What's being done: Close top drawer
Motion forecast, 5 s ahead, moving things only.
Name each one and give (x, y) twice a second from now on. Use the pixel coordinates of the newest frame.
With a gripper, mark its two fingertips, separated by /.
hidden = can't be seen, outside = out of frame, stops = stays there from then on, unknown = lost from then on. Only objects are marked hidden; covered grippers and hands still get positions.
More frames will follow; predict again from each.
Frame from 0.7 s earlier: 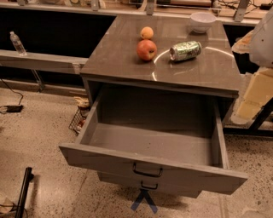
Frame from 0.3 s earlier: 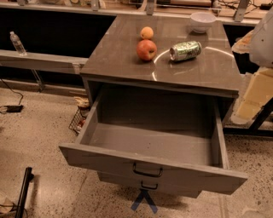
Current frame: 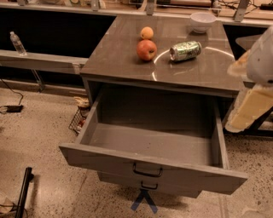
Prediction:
gray drawer with black handle: (154, 135) (154, 135) (154, 135) (154, 135) (154, 135) (154, 135) (154, 135) (154, 135) (154, 132) (155, 125) (156, 116)
robot gripper: (228, 72)/(228, 129) (220, 123)/(220, 145) (210, 153)/(210, 161) (198, 171)/(199, 178) (195, 181)/(196, 187) (196, 185)/(196, 191) (195, 188)/(196, 193) (192, 185)/(192, 190) (188, 178)/(189, 183) (186, 168)/(186, 172) (184, 153)/(185, 158)

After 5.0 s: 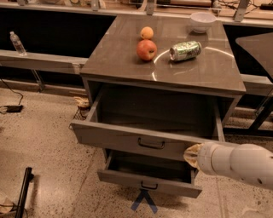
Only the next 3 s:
gray drawer with black handle: (156, 116) (157, 108) (158, 102) (159, 98) stops
robot gripper: (184, 153)/(185, 158) (184, 143)/(184, 147) (183, 135)/(184, 139) (183, 129)/(184, 134) (185, 127)/(185, 131) (187, 127)/(187, 131) (189, 131)/(189, 135)

